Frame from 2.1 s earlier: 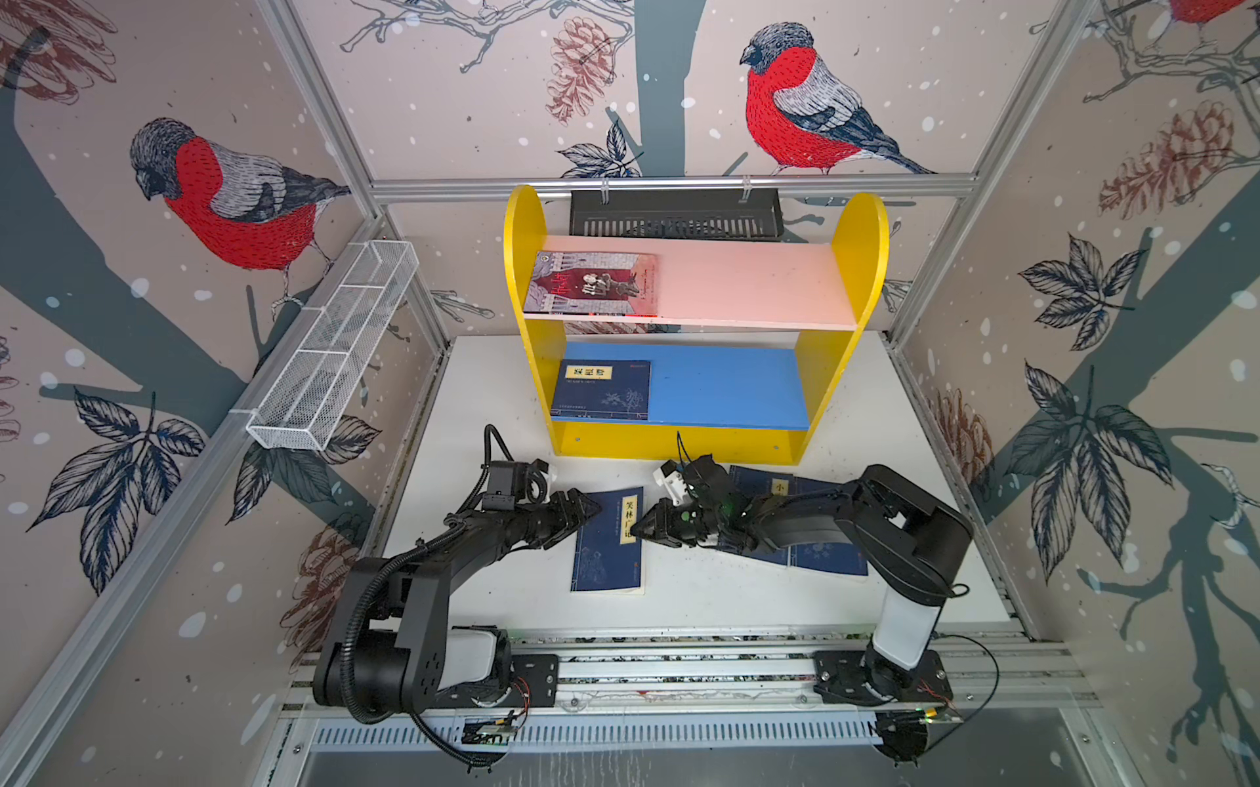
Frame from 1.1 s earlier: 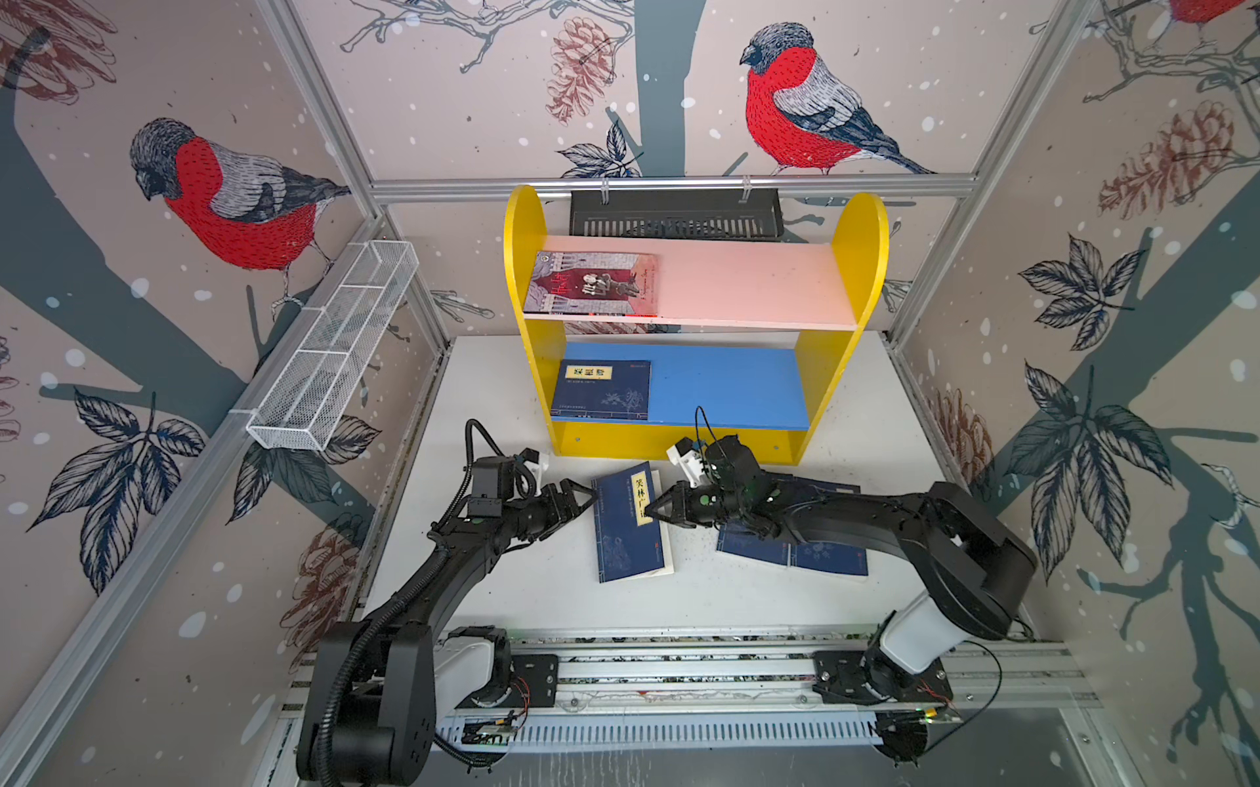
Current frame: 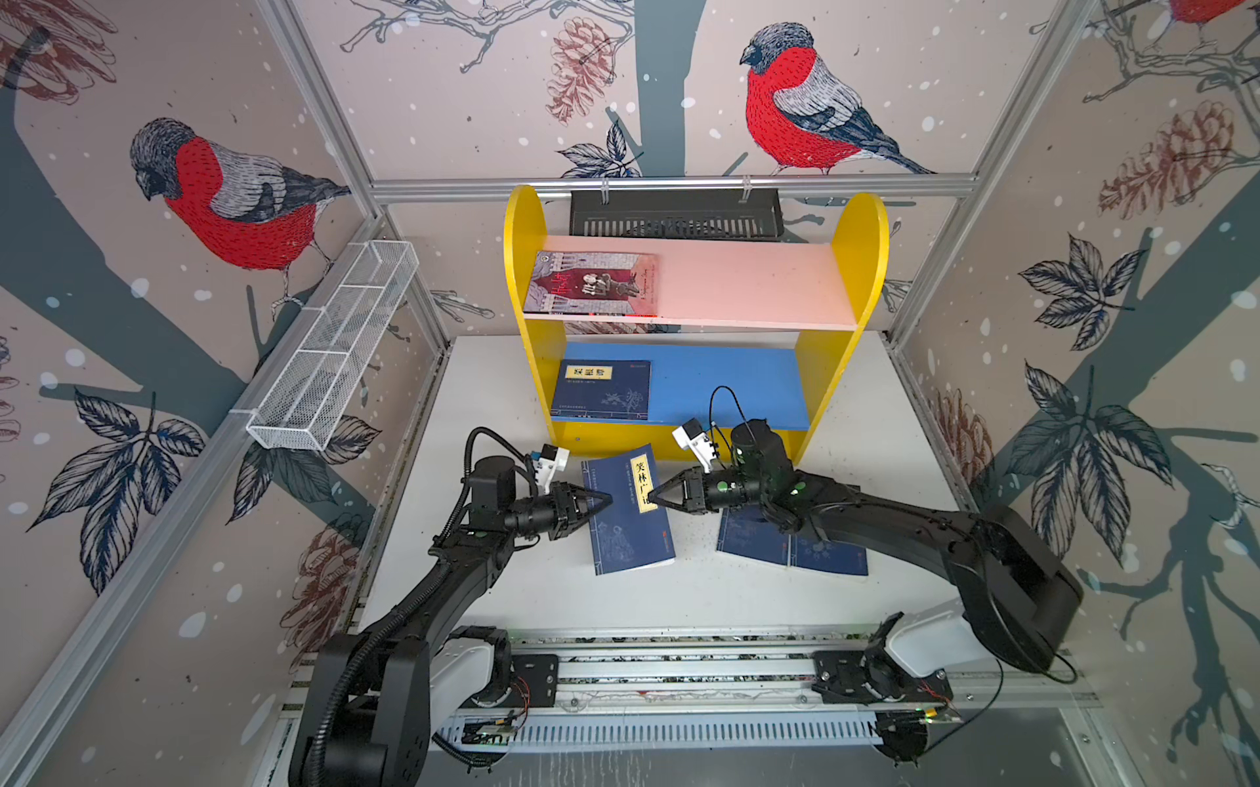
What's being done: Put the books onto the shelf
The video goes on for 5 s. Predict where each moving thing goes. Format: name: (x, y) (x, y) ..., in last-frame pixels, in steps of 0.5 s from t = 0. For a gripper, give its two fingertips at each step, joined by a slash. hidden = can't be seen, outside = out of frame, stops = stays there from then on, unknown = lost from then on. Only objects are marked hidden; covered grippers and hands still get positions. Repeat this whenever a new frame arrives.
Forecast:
dark blue book with yellow label: (628, 510) (629, 489) (623, 453) (611, 435) (607, 430) (606, 437) (620, 442) (642, 466) (641, 473) (638, 458) (629, 442)
robot's left gripper: (609, 504)/(611, 500) (610, 484)/(611, 483) (601, 440)/(602, 438) (586, 423)/(586, 420) (584, 423)/(584, 421) (584, 435)/(584, 433) (581, 451)/(588, 440) (592, 463)/(594, 455) (605, 471)/(604, 469) (599, 454)/(599, 454) (594, 443)/(594, 441)
robot's right gripper: (650, 497)/(650, 497) (667, 479)/(682, 483) (694, 484)/(706, 491) (645, 489)/(654, 497) (623, 467)/(630, 475) (622, 461)/(623, 462) (647, 461)/(648, 461) (674, 484)/(675, 483) (677, 491)/(678, 489) (684, 485)/(690, 481) (672, 479)/(677, 479)

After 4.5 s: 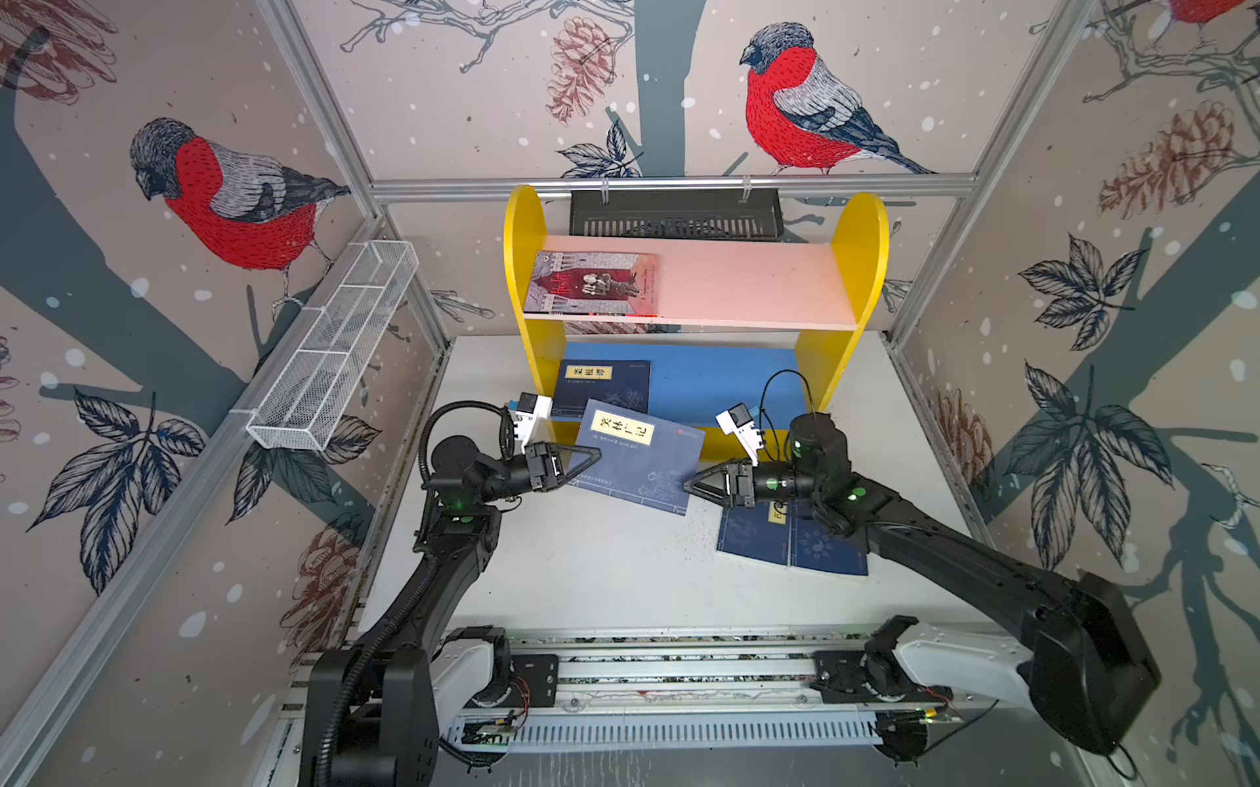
dark blue book with yellow label: (638, 458) (629, 442) (626, 441) (634, 415) (634, 393) (622, 389) (609, 385) stops
robot's left gripper: (599, 454)/(599, 454) (594, 443)/(594, 441) (589, 443)/(589, 442) (566, 434)/(571, 425) (536, 443)/(544, 433) stops
robot's right gripper: (684, 485)/(690, 481) (673, 479)/(677, 479) (663, 467)/(663, 467) (668, 441)/(669, 442) (666, 414)/(667, 415) (650, 402)/(652, 403) (641, 398)/(642, 400) (634, 396)/(644, 403) stops

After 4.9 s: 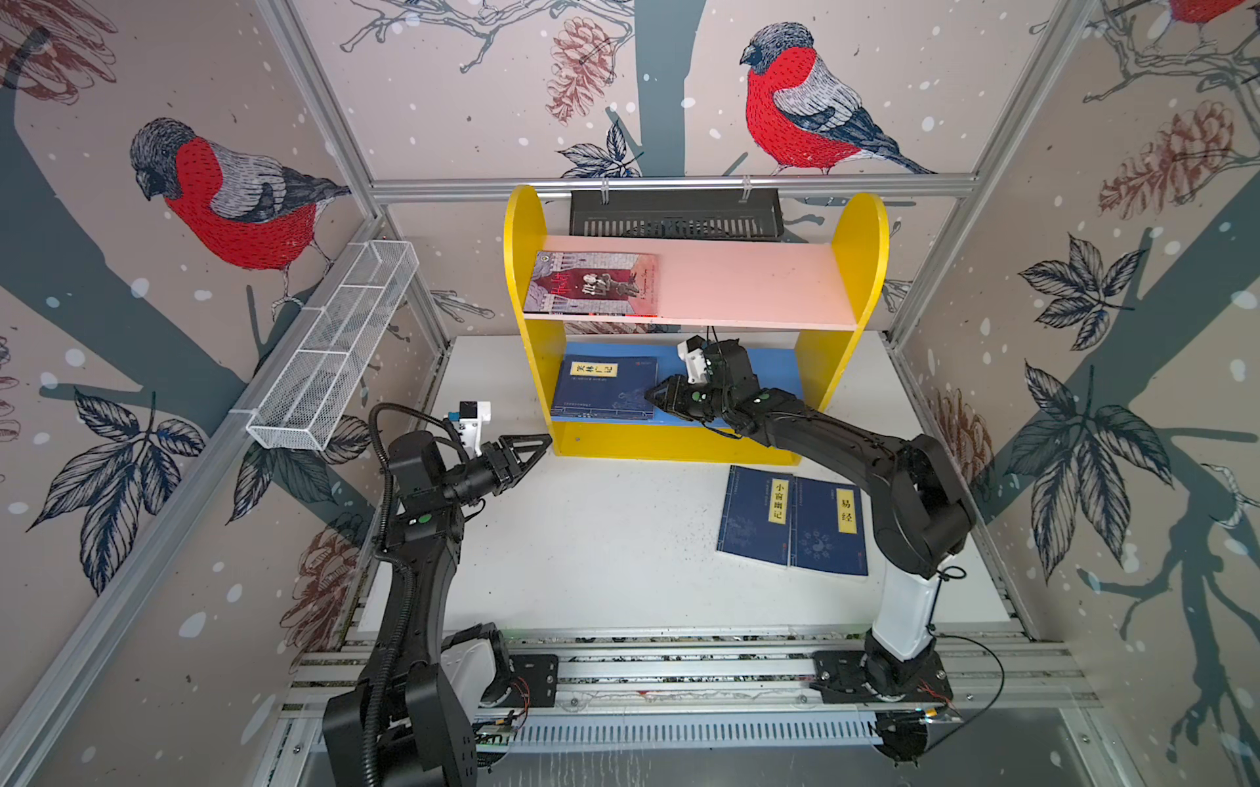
dark blue book with yellow label: (756, 515) (756, 515) (756, 515) (756, 515) (756, 515) (756, 515) (756, 515) (756, 515) (756, 515) (750, 516) (700, 520)
robot's left gripper: (544, 447)/(550, 438) (544, 448)/(550, 439) (544, 448)/(550, 440) (544, 450)/(550, 441) (544, 449)/(550, 441) (538, 437)/(548, 433) (546, 447)/(555, 446) (549, 463)/(556, 450) (548, 478)/(554, 460) (544, 483)/(552, 463) (548, 492)/(557, 471)
robot's right gripper: (645, 395)/(654, 399) (642, 394)/(651, 398) (642, 392)/(650, 395) (641, 392)/(649, 396) (640, 391)/(653, 397) (656, 420)/(672, 424) (710, 495)/(734, 499) (765, 499)/(793, 515) (772, 493)/(801, 509) (756, 495)/(785, 507) (704, 503)/(731, 509)

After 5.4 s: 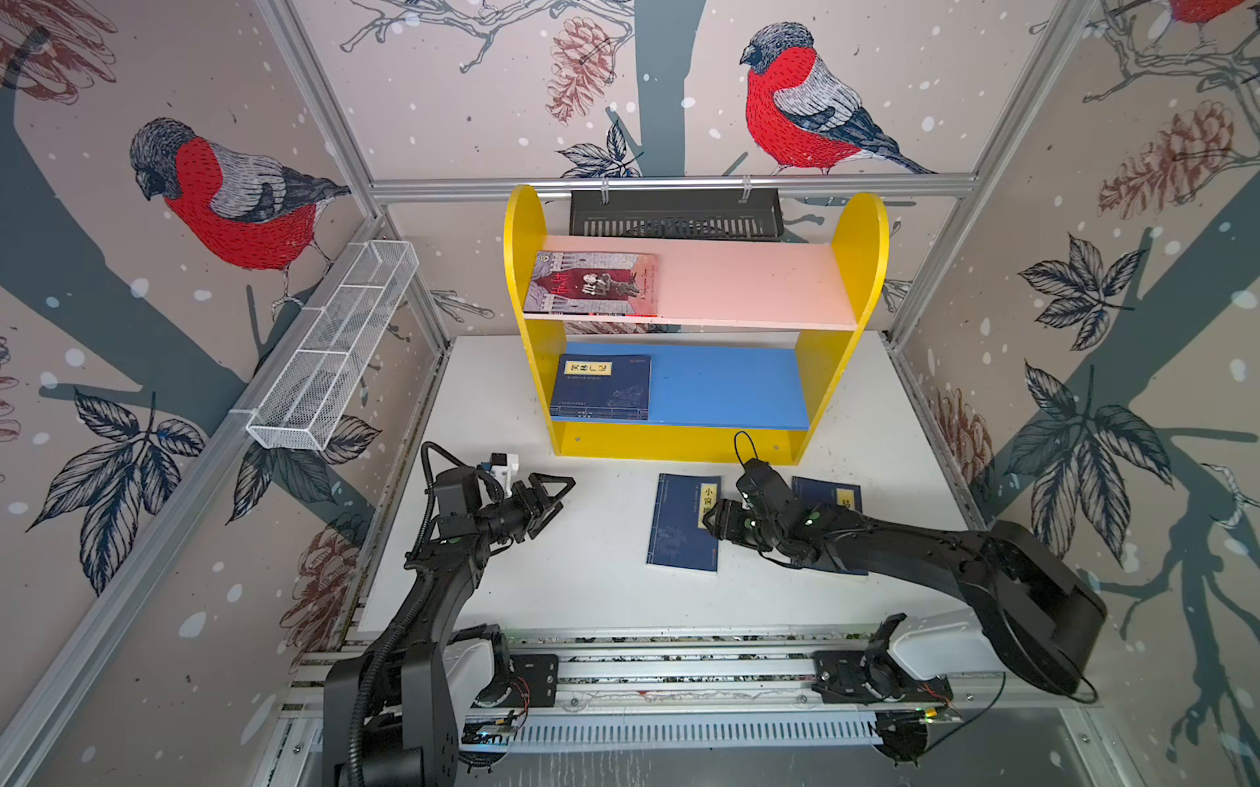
dark blue book with yellow label: (685, 521) (685, 521) (674, 520) (659, 518) (650, 518) (645, 519) (643, 519) (650, 513) (659, 502) (648, 503) (641, 502)
robot's left gripper: (562, 503)/(573, 482) (570, 506)/(582, 486) (592, 515)/(605, 498) (597, 525)/(613, 510) (606, 535)/(623, 522) (611, 536)/(627, 523) (609, 535)/(627, 522) (602, 512)/(620, 503) (595, 509)/(611, 497) (617, 511)/(627, 500) (622, 500)/(623, 499)
robot's right gripper: (705, 520)/(731, 527) (695, 517)/(720, 524) (693, 518)/(717, 524) (668, 510)/(692, 514) (669, 518)/(691, 523) (664, 521)/(676, 524) (664, 522)/(669, 523) (672, 513)/(674, 514) (680, 502)/(681, 502) (671, 502)/(672, 502) (662, 502)/(666, 503)

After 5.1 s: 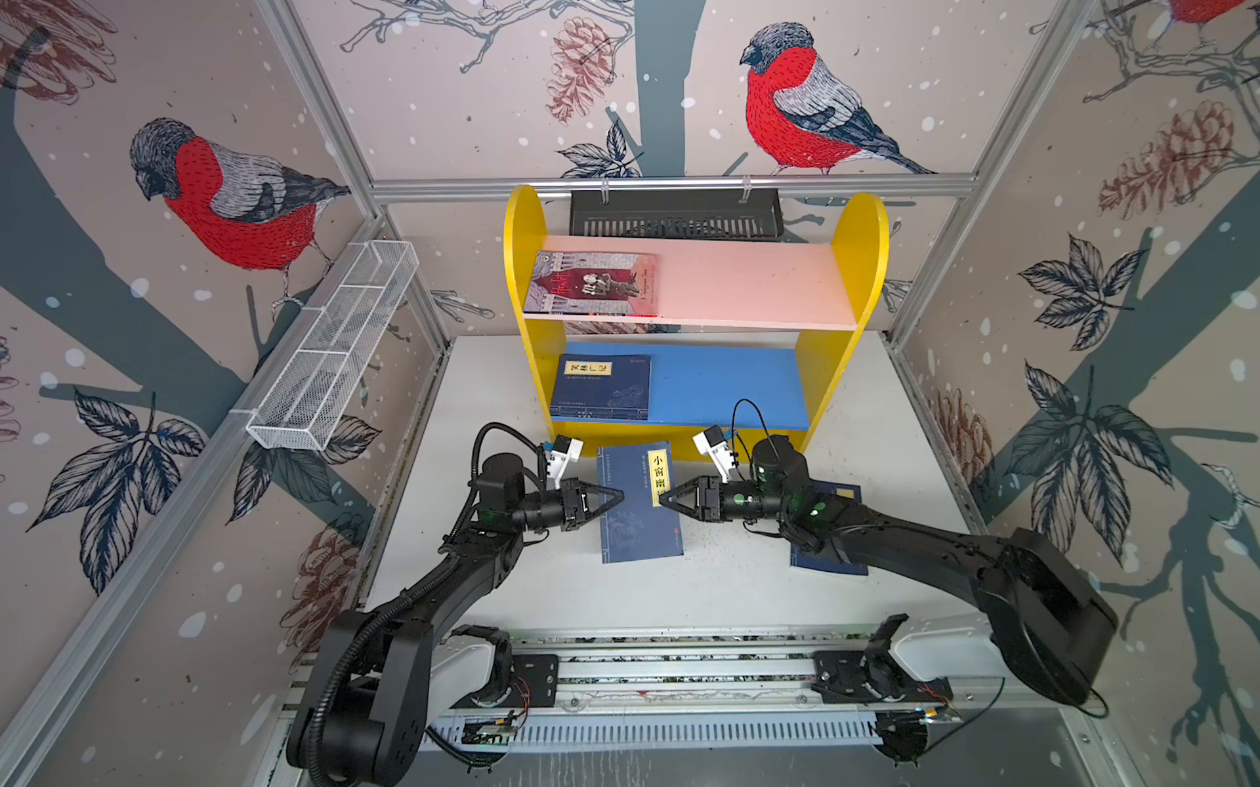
dark blue book with yellow label: (640, 502) (631, 476) (622, 450) (610, 428) (606, 424) (602, 430) (601, 437) (612, 440) (629, 439) (646, 451) (657, 471)
robot's left gripper: (622, 498)/(623, 497) (624, 482)/(624, 481) (610, 443)/(612, 443) (592, 426)/(592, 424) (588, 424)/(588, 423) (587, 429)/(587, 428) (584, 436)/(584, 434) (585, 452)/(587, 448) (585, 451)/(593, 449) (595, 459)/(597, 457) (595, 464)/(599, 464)
robot's right gripper: (661, 499)/(669, 500) (708, 472)/(722, 477) (717, 480)/(728, 488) (666, 492)/(671, 498) (634, 470)/(632, 476) (623, 466)/(620, 472) (617, 462)/(615, 466) (621, 463)/(620, 464) (644, 457)/(643, 457) (668, 463)/(669, 463) (681, 482)/(682, 481)

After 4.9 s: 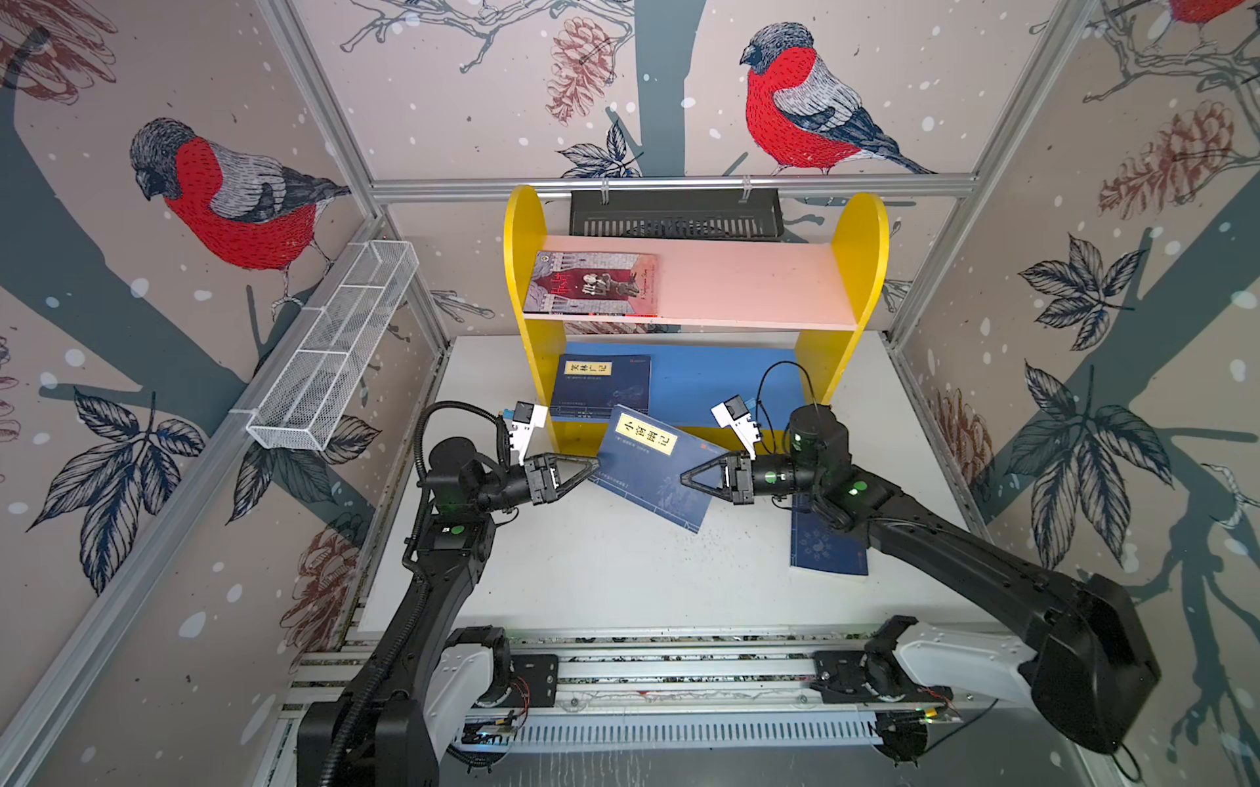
dark blue book with yellow label: (658, 468) (654, 490) (647, 482) (641, 473) (638, 459) (643, 440) (650, 416) (642, 395) (631, 386) (624, 385) (618, 384)
robot's left gripper: (594, 463)/(598, 463) (603, 472)/(605, 474) (612, 481)/(612, 481) (605, 461)/(605, 462) (599, 459)/(599, 459) (573, 441)/(583, 440) (560, 441)/(570, 437) (566, 445)/(573, 442) (573, 446)/(576, 443) stops
robot's right gripper: (681, 479)/(682, 478) (681, 496)/(681, 495) (674, 499)/(674, 497) (675, 497)/(677, 495) (671, 486)/(671, 486) (678, 454)/(679, 454) (679, 432)/(679, 432) (668, 408)/(669, 409) (657, 399)/(657, 400) (651, 392)/(651, 394) (646, 392)/(648, 393)

